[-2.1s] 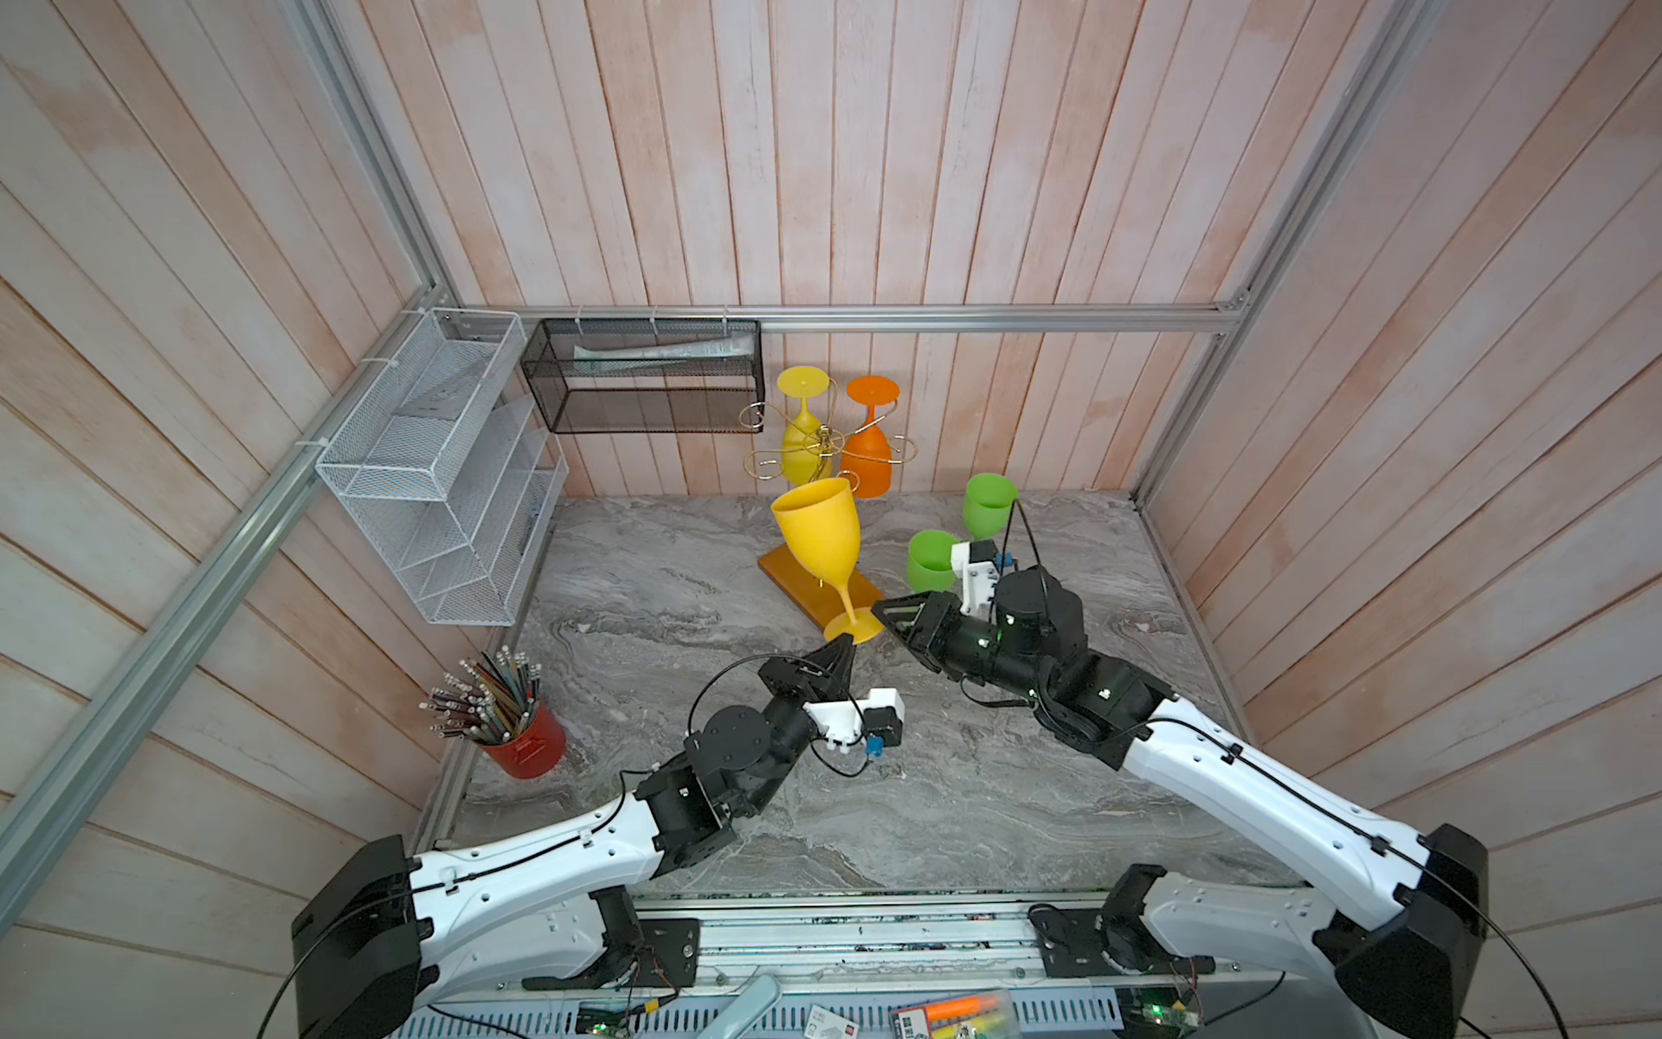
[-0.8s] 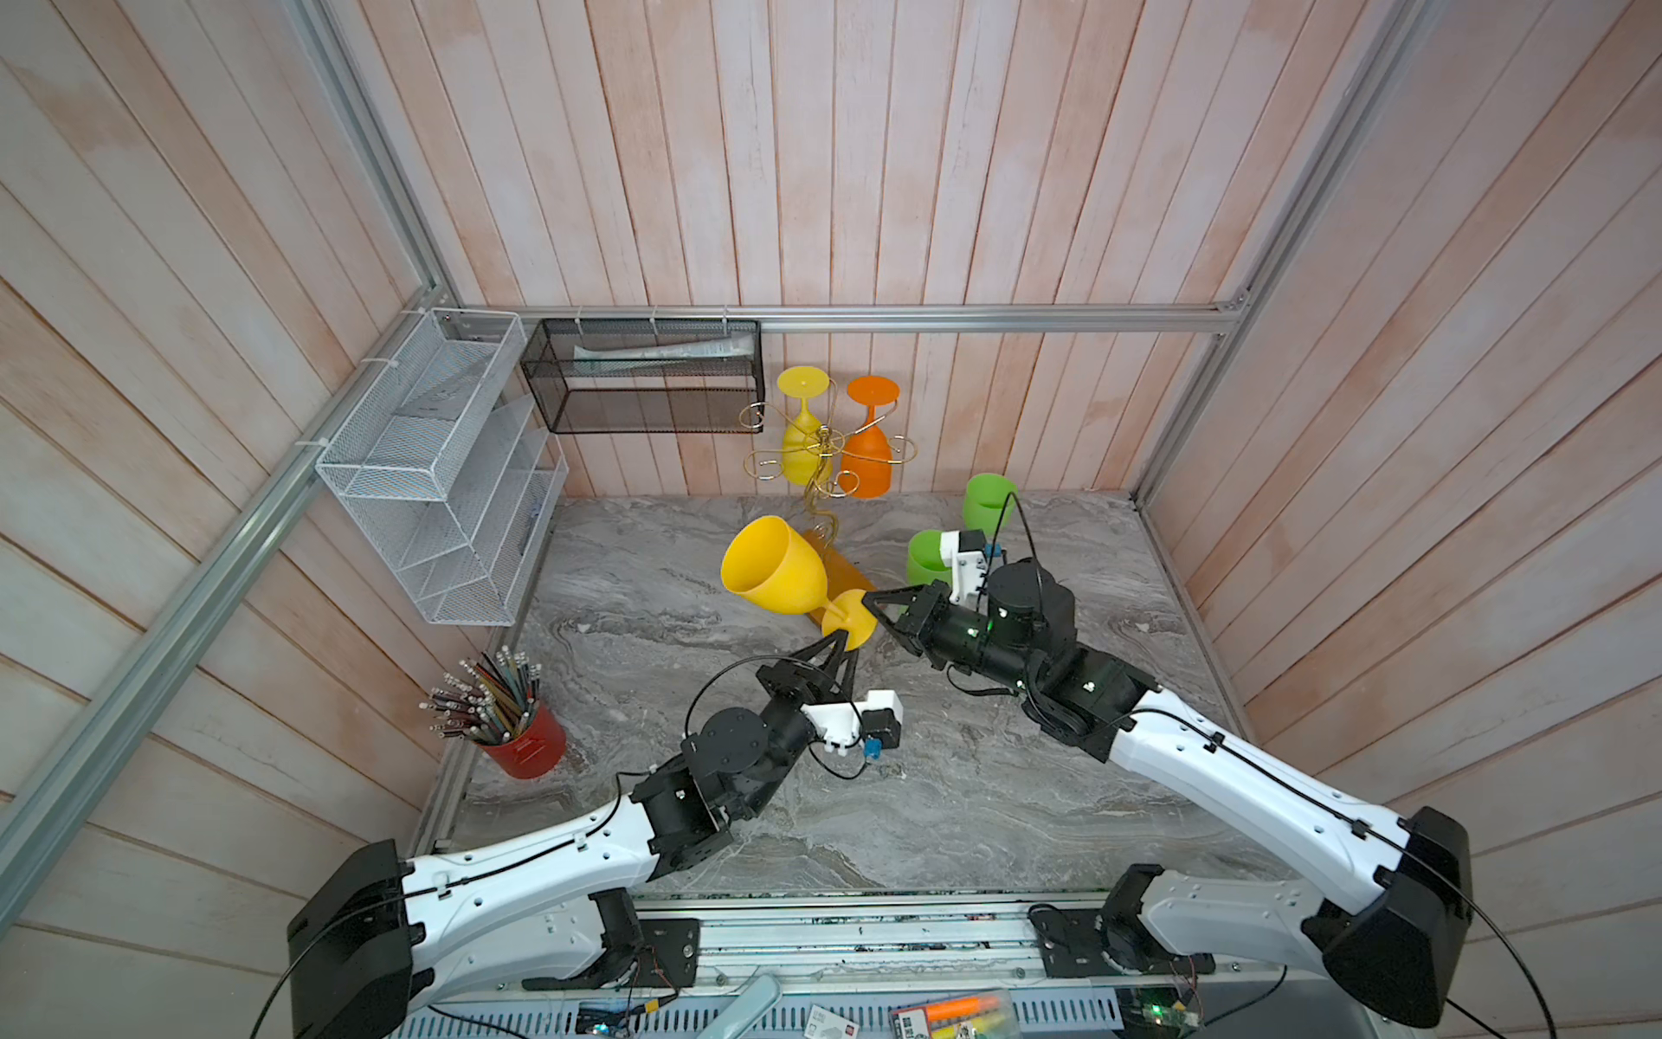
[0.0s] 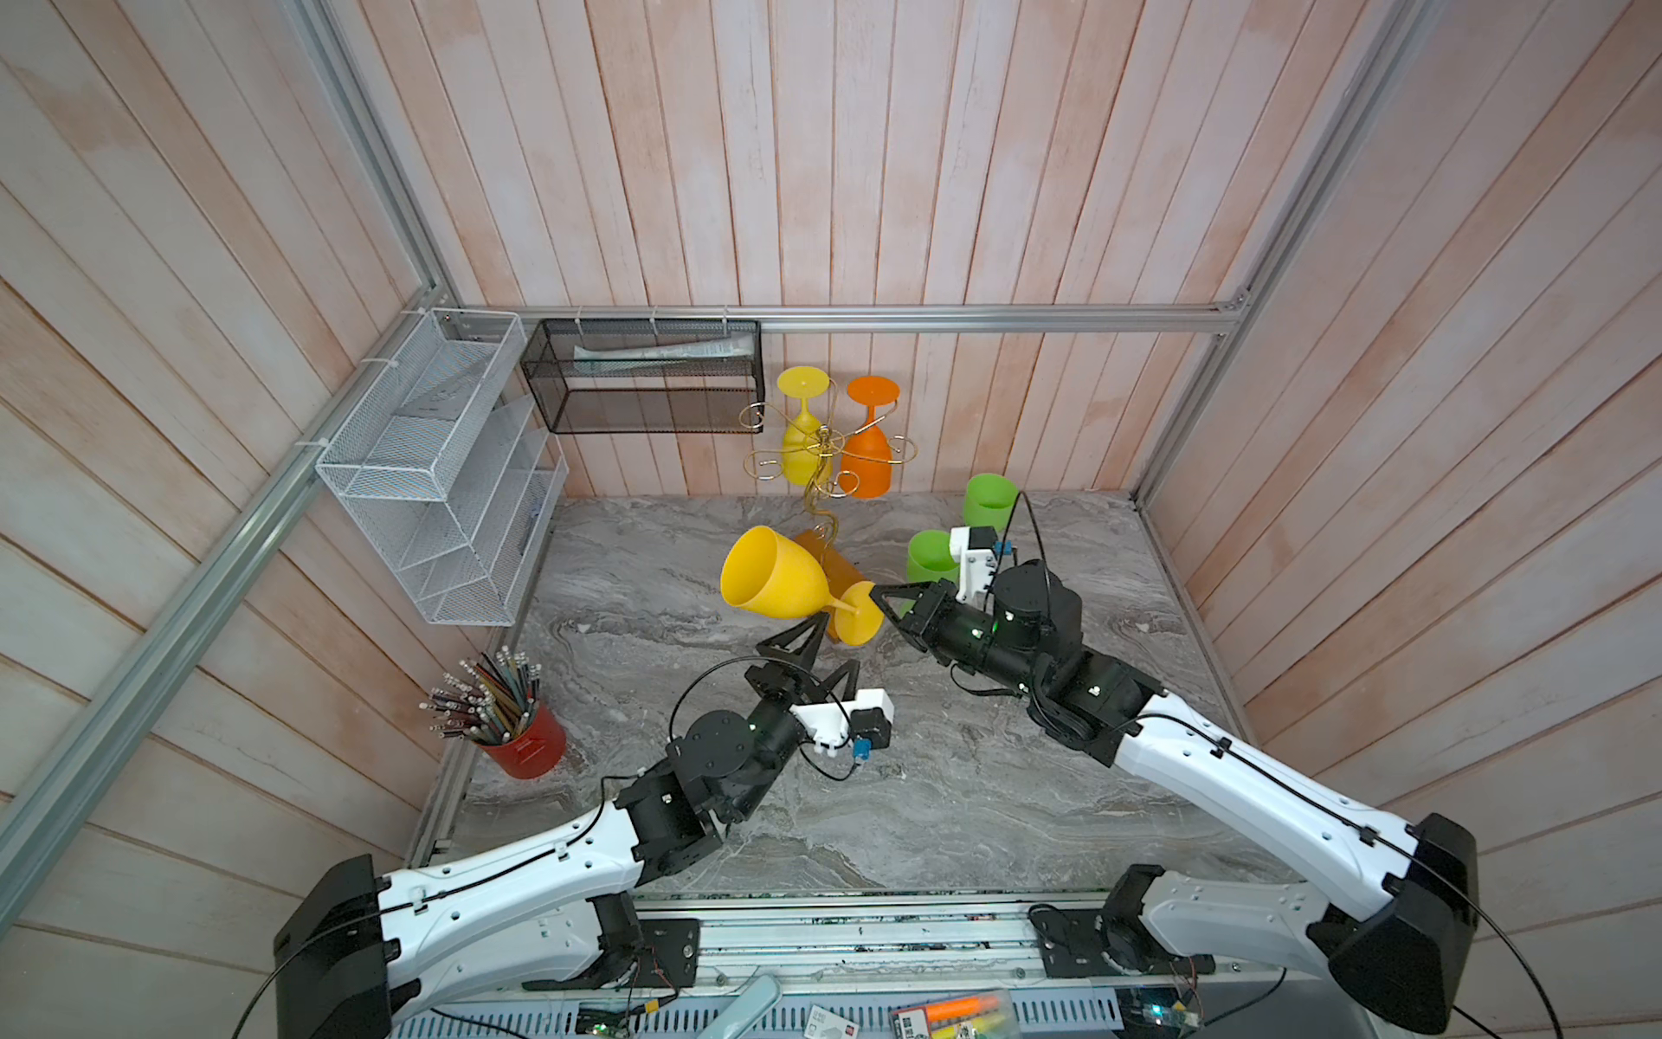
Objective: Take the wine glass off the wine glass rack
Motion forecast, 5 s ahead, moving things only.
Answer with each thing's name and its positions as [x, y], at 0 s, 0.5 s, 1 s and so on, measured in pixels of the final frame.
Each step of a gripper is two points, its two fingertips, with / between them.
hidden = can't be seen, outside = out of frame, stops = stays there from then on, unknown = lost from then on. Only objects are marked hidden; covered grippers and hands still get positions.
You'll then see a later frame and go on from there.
amber plastic wine glass: [792, 582] [795, 579] [808, 575] [828, 576] [847, 582] [852, 581] [863, 577] [865, 593] [865, 614] [865, 635] [867, 632]
robot's left gripper: [826, 615]/[854, 659] [824, 614]/[857, 666] [818, 616]/[854, 670] [802, 595]/[854, 656] [804, 556]/[849, 612] [828, 567]/[854, 604] [838, 580]/[856, 605] [849, 590]/[851, 592] [848, 593]/[849, 594] [867, 637]/[868, 639] [876, 648]/[877, 649]
robot's right gripper: [873, 590]/[874, 591] [877, 587]/[878, 587] [891, 583]/[891, 584] [915, 591]/[916, 591] [934, 597]/[934, 598] [940, 595]/[940, 595] [949, 588]/[950, 588] [949, 583]/[949, 584] [953, 569]/[990, 583] [1013, 560]/[1053, 580] [1008, 567]/[1048, 586]

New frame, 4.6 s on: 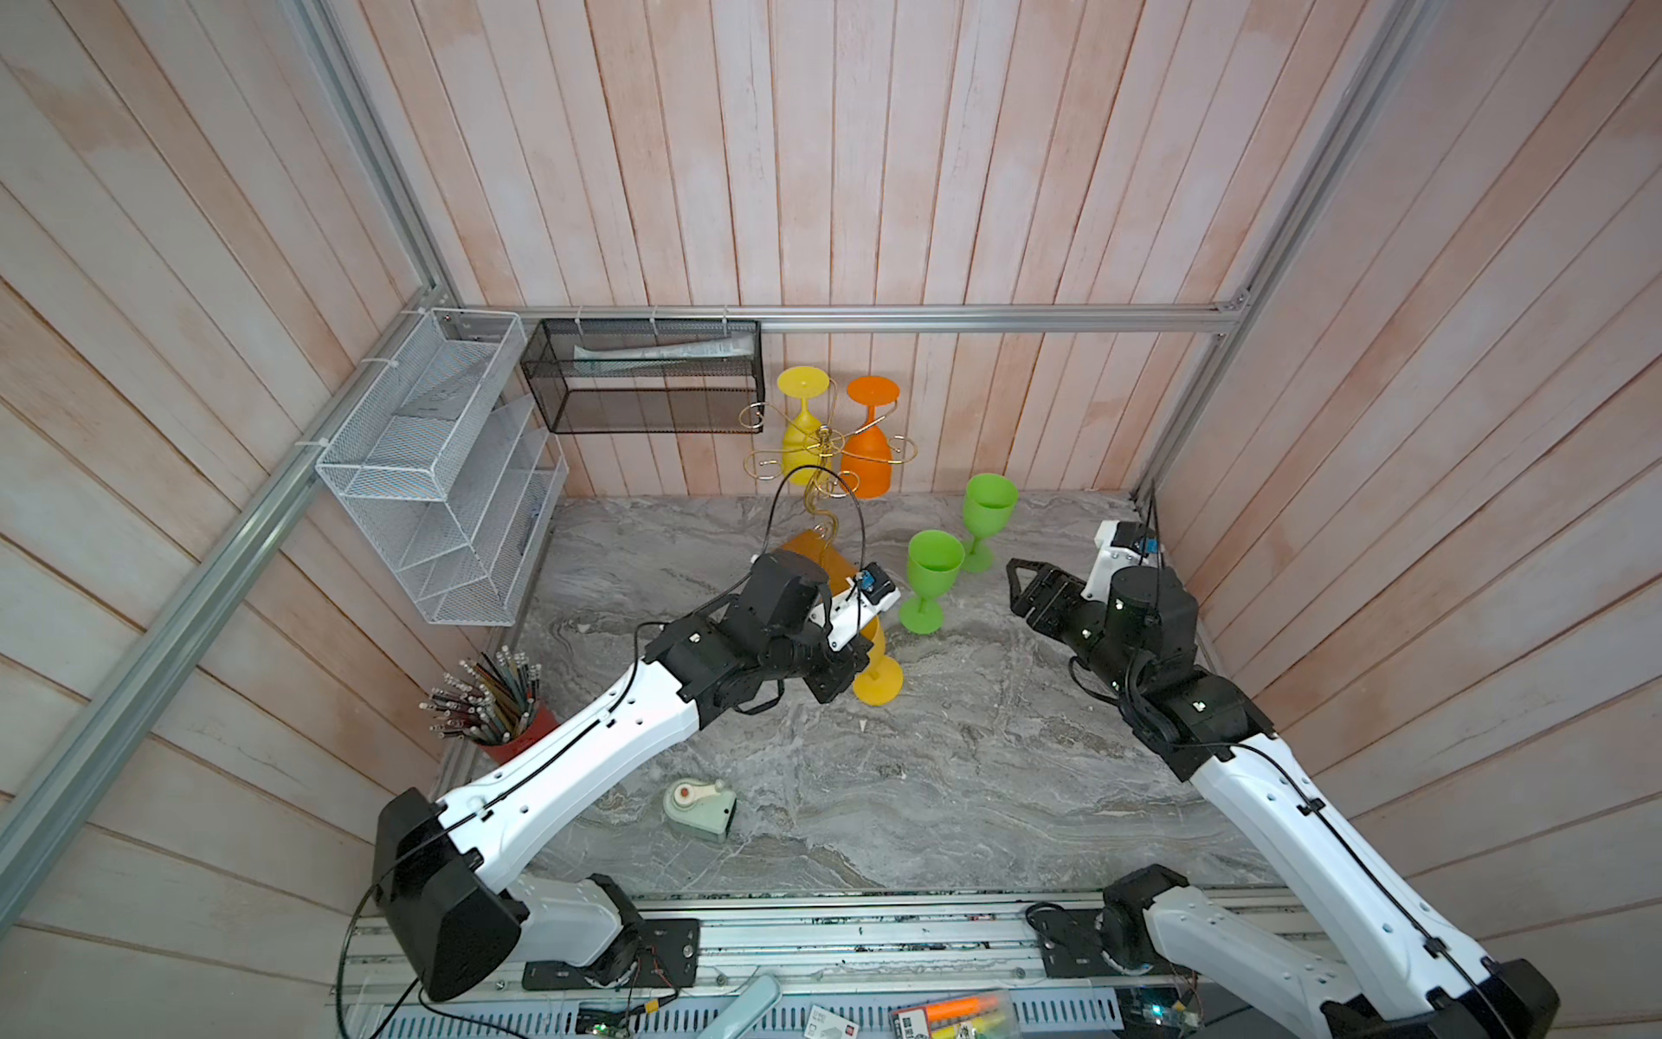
robot's left gripper: [868, 646]/[869, 647] [877, 642]/[878, 643] [889, 623]/[890, 624] [881, 609]/[901, 637] [871, 564]/[912, 616] [857, 540]/[909, 600] [756, 491]/[824, 529] [759, 477]/[826, 497] [809, 461]/[875, 484] [778, 469]/[842, 491] [747, 478]/[811, 496]
robot's right gripper: [1012, 563]/[1052, 583] [1008, 568]/[1048, 586] [1008, 569]/[1049, 586] [1012, 567]/[1055, 583] [1014, 564]/[1064, 581] [1015, 550]/[1070, 568] [987, 510]/[1029, 525] [965, 481]/[1003, 496] stops

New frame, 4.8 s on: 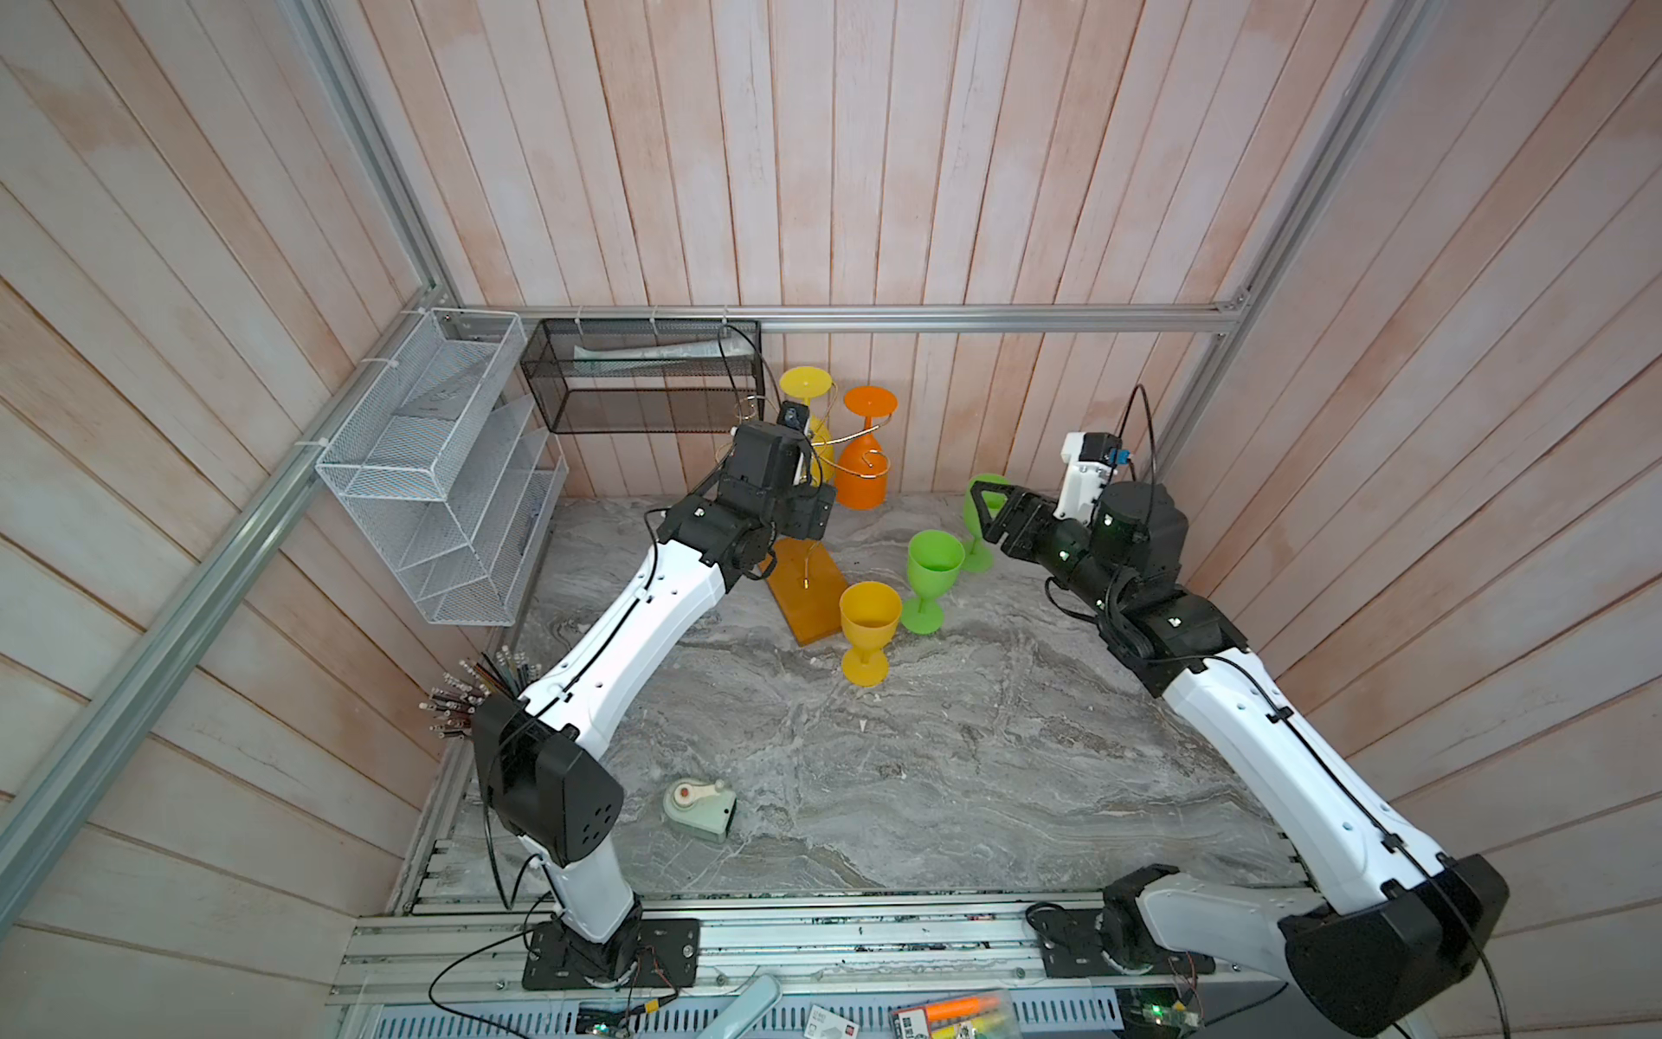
orange plastic wine glass: [865, 452] [862, 457] [860, 462] [854, 476] stops
gold wire rack with wooden base: [810, 538] [804, 538] [797, 538] [786, 540] stops
robot's left gripper: [753, 475]/[817, 494] [738, 485]/[801, 503] [721, 487]/[785, 504] [693, 495]/[758, 509] [672, 502]/[738, 512] [680, 511]/[749, 523] [693, 518]/[761, 542] [714, 515]/[774, 552] stops
robot's right gripper: [976, 486]/[1014, 499] [974, 491]/[1012, 503] [971, 492]/[1008, 504] [964, 497]/[1000, 508] [932, 504]/[964, 513] [906, 464]/[928, 478] [903, 431]/[917, 448] [884, 422]/[891, 436] [869, 418]/[873, 426] stops

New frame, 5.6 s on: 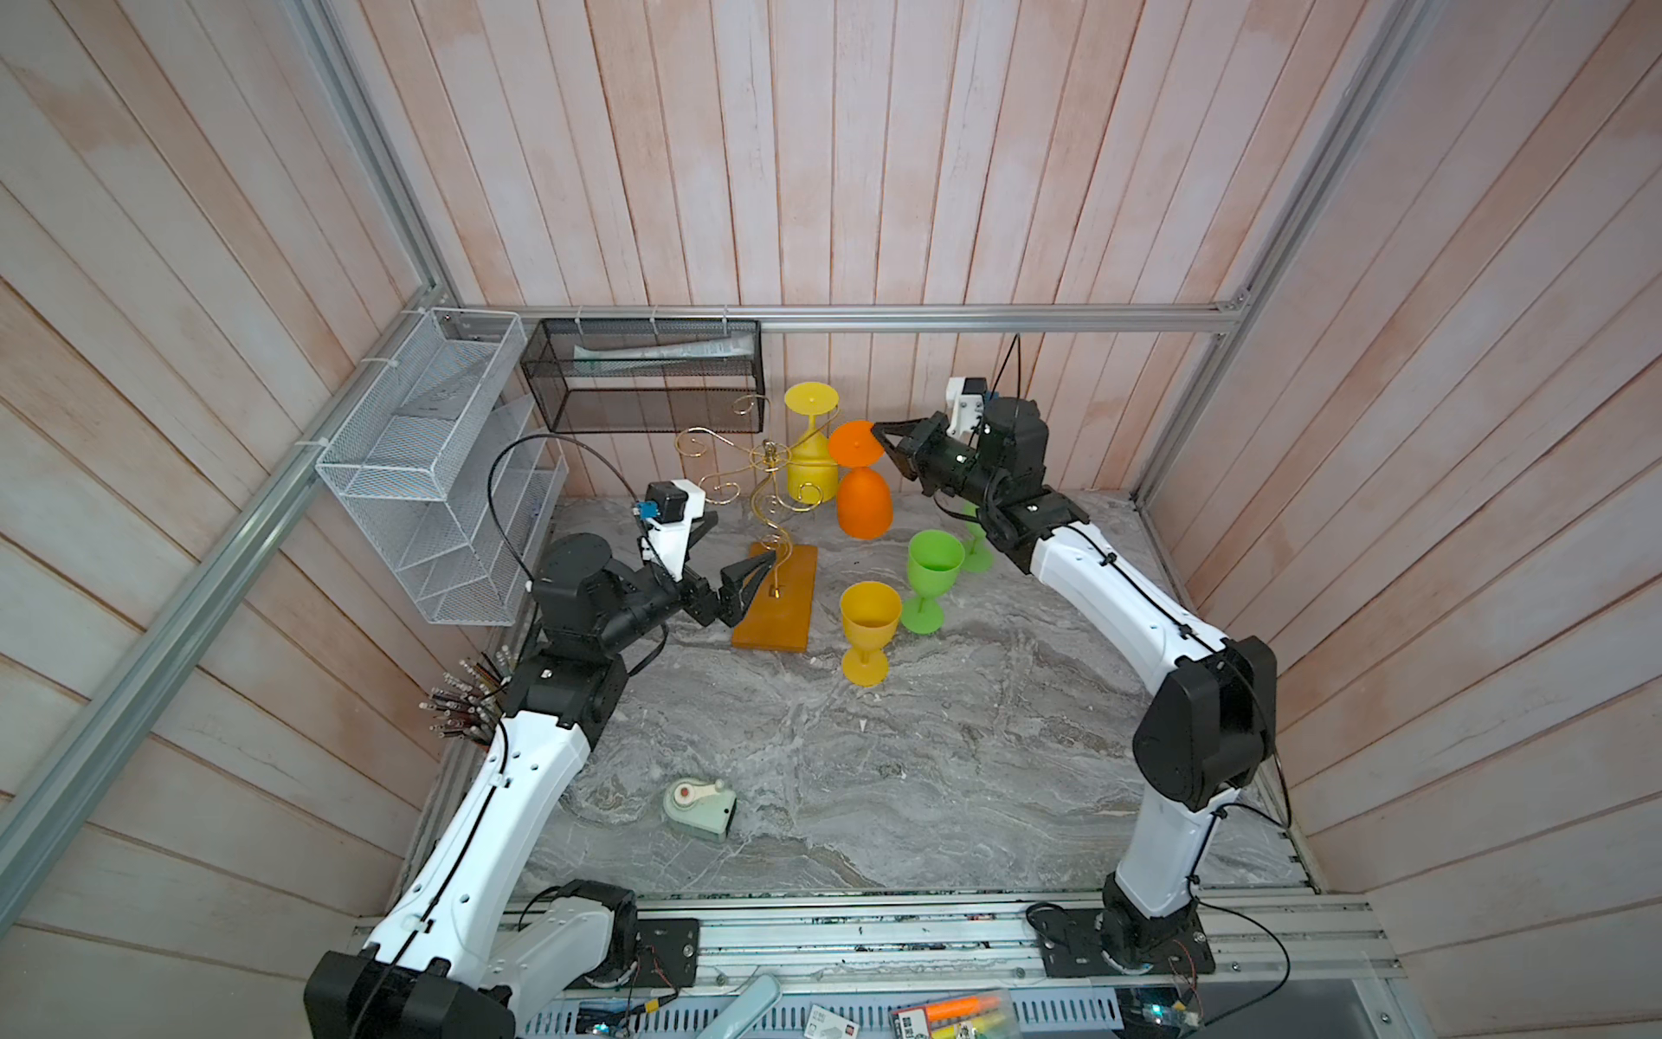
orange plastic wine glass: [862, 483] [839, 483] [831, 452] [873, 436] [930, 436] [979, 465] [923, 528] [882, 581] [871, 602] stops
robot's left gripper: [718, 517]/[773, 555] [718, 517]/[773, 555] [719, 519]/[773, 557] [718, 519]/[773, 557] [718, 519]/[773, 557] [719, 518]/[777, 553] [703, 529]/[765, 549] [684, 613]/[742, 605] [699, 688]/[741, 641] [712, 711]/[746, 643] [727, 714]/[752, 648]
robot's right gripper: [872, 428]/[872, 428] [850, 424]/[851, 425] [842, 395]/[842, 396] [882, 380]/[882, 381] [944, 381]/[944, 382] [985, 414]/[985, 415] [926, 491]/[927, 491] [840, 604]/[842, 603] [817, 643]/[818, 642] [810, 656]/[811, 655] [794, 678]/[794, 676]

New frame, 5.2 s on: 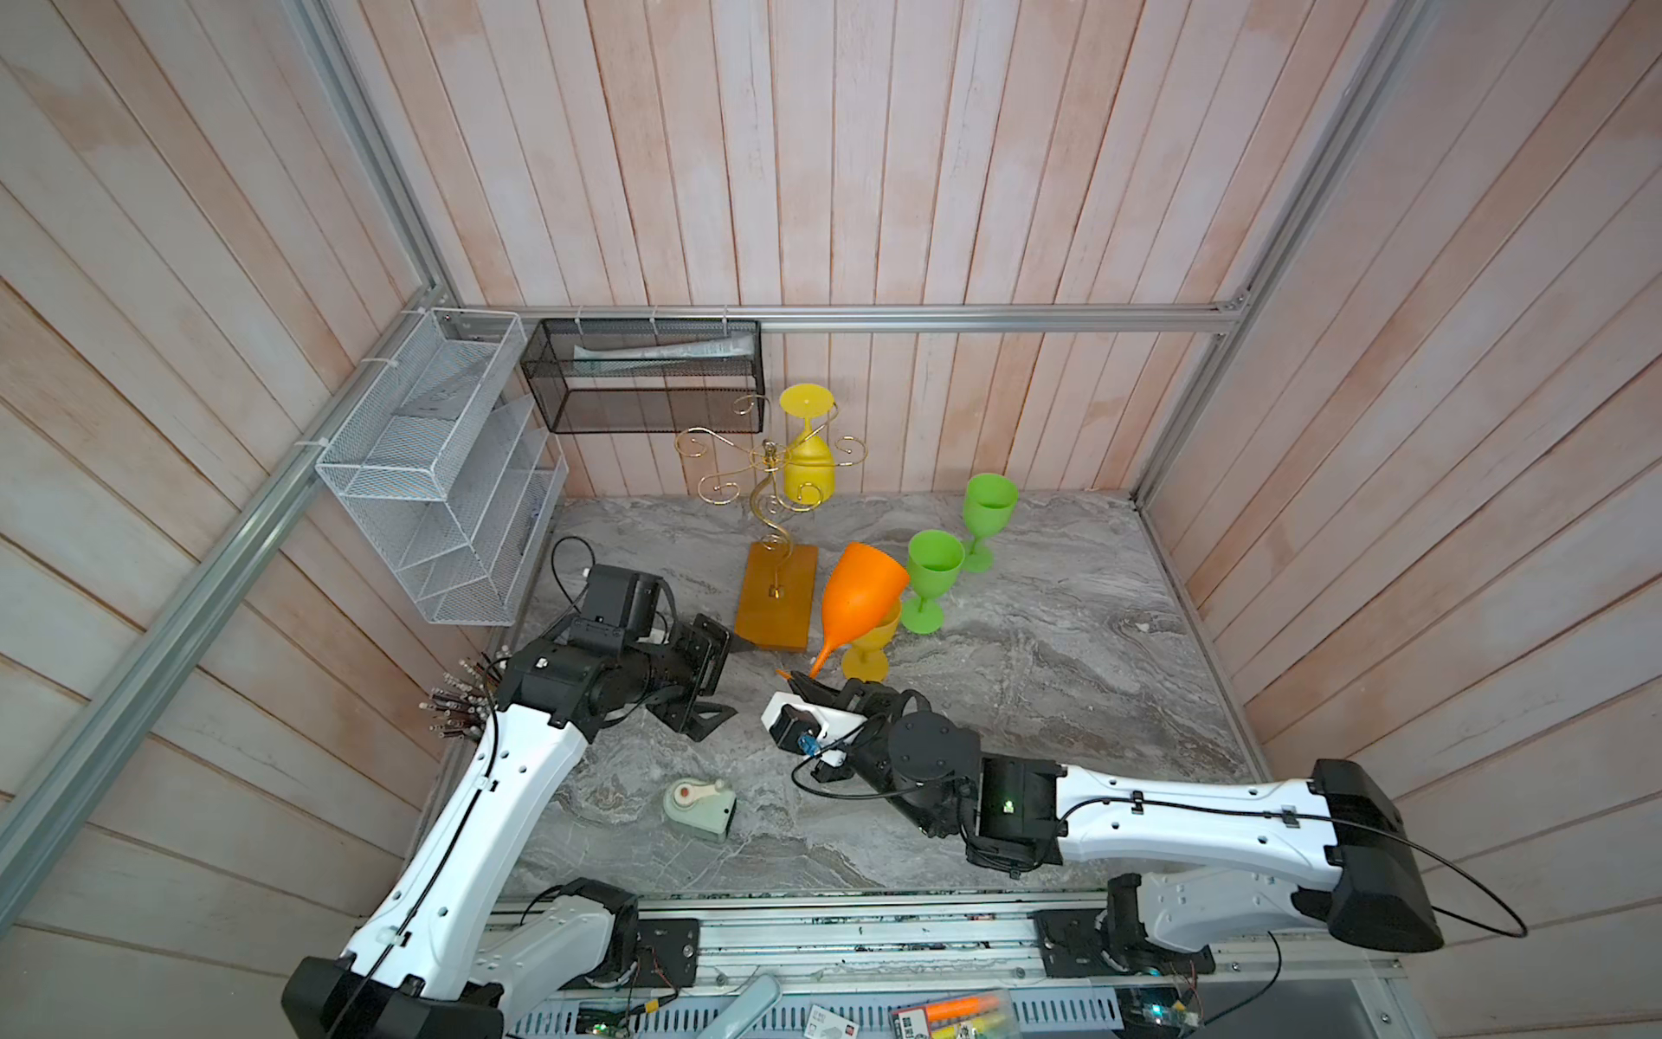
orange plastic wine glass: [854, 605] [839, 608] [831, 608] [830, 608] [827, 608] [827, 608] [830, 612] [829, 628] stops
robot's left gripper: [734, 708]/[756, 648] [759, 698]/[775, 649] [769, 692]/[780, 656] [772, 692]/[780, 667] [777, 683]/[779, 675] [778, 678]/[779, 675] [779, 679]/[780, 676] [778, 690]/[778, 688] [777, 686]/[778, 684] [767, 663]/[768, 661] [775, 657]/[776, 656]
robot's right gripper: [792, 679]/[793, 678] [780, 685]/[780, 684] [773, 687]/[774, 686] [772, 687]/[772, 686] [770, 689]/[770, 688] [769, 691]/[769, 690] [764, 702]/[777, 672] [773, 698]/[796, 656] [809, 679]/[842, 636] [884, 605]/[919, 578] [880, 603]/[909, 582]

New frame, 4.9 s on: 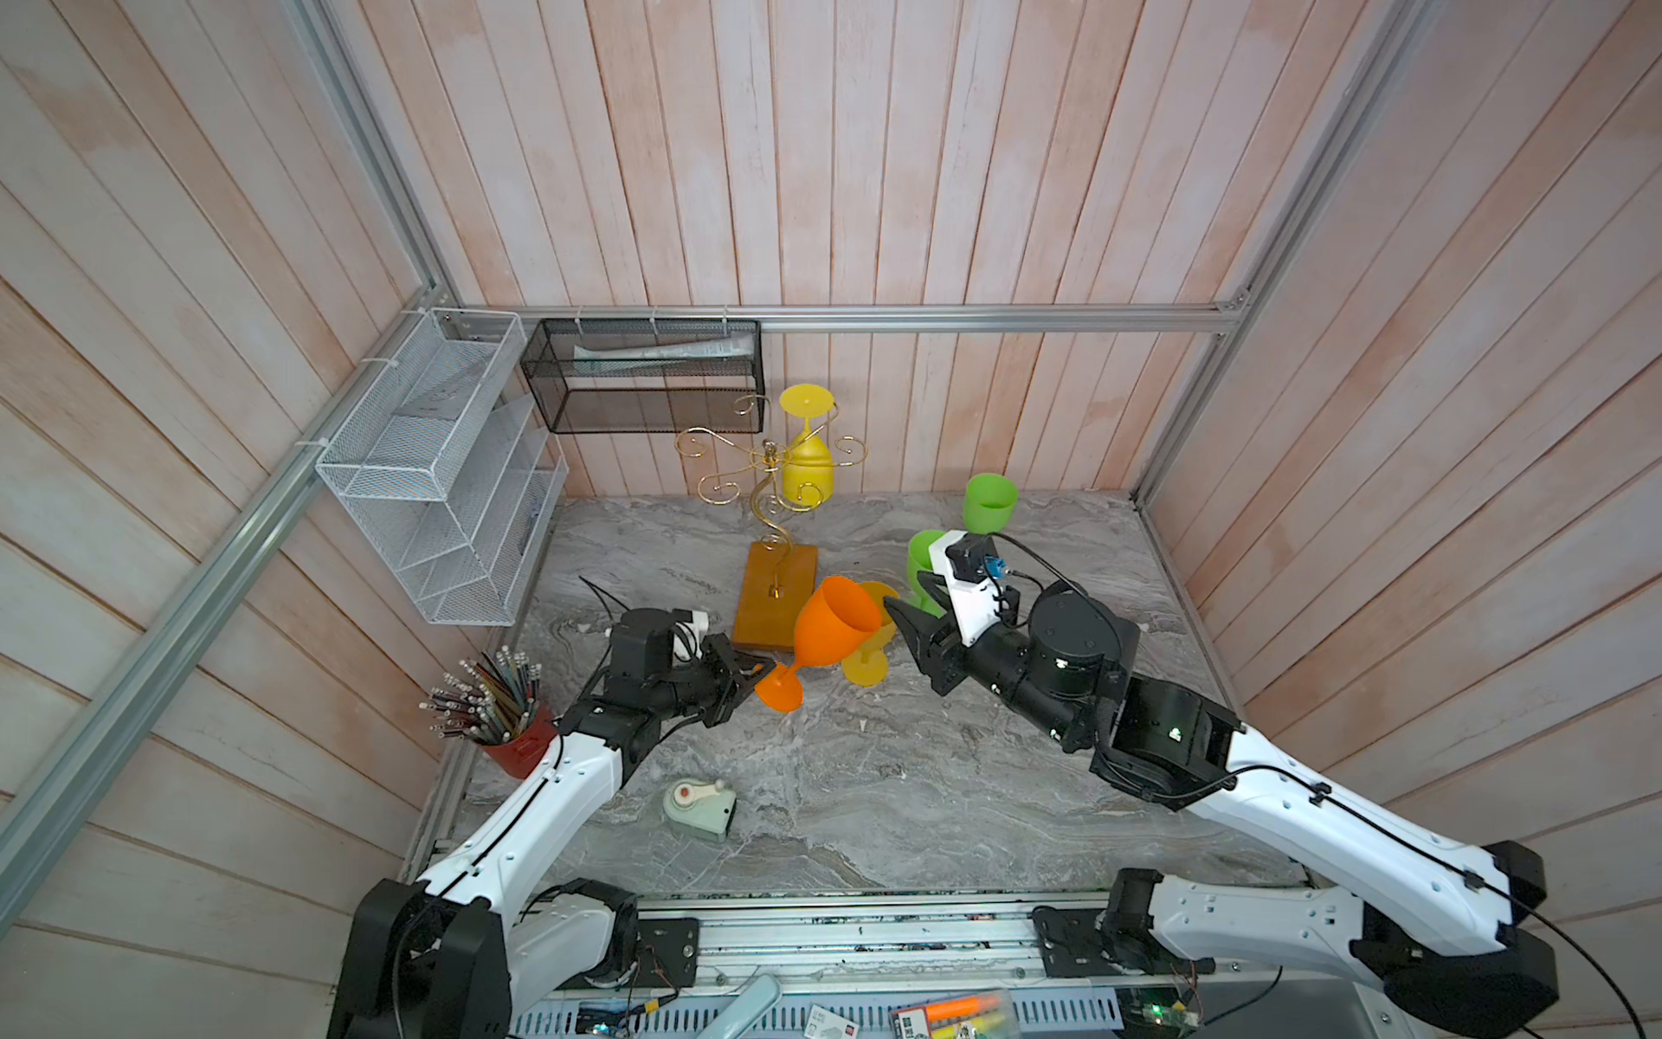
orange plastic wine glass: [826, 631] [834, 636] [828, 636] [818, 629] [821, 618] [904, 587] [987, 556] [1006, 590] [984, 623] [967, 636] [962, 628]
robot's left gripper: [772, 665]/[773, 663] [774, 647]/[775, 646] [761, 634]/[762, 634] [749, 625]/[750, 624] [728, 630]/[753, 615] [709, 610]/[752, 595] [704, 605]/[752, 596] [703, 590]/[755, 586] stops
robot's right gripper: [886, 599]/[917, 577] [851, 622]/[873, 606] [836, 635]/[853, 623] [820, 640]/[825, 637] [813, 626]/[814, 625] [870, 574]/[871, 573] [977, 558]/[978, 557] [998, 587]/[1000, 587] [970, 624]/[972, 624] [950, 635]/[951, 635] [942, 625]/[943, 624]

